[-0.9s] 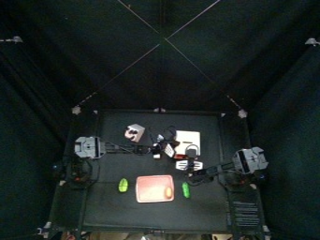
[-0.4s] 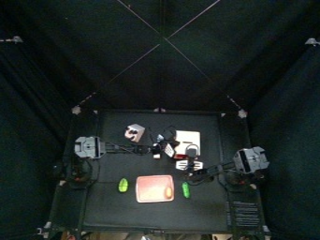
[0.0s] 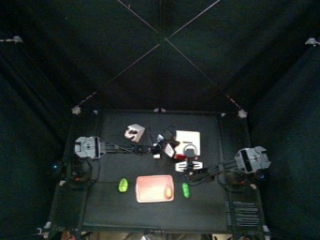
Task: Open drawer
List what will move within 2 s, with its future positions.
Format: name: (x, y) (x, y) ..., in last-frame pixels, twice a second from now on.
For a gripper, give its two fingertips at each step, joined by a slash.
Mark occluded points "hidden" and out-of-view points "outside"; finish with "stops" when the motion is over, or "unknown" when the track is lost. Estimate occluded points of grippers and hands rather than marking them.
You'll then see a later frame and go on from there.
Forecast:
small drawer with red front: (187, 149) (187, 153) (187, 157) (187, 159) (187, 161)
right gripper: (186, 159)/(189, 159) (186, 162)/(189, 162) (186, 166)/(189, 166) (186, 168)/(189, 168) (186, 170)/(189, 170)

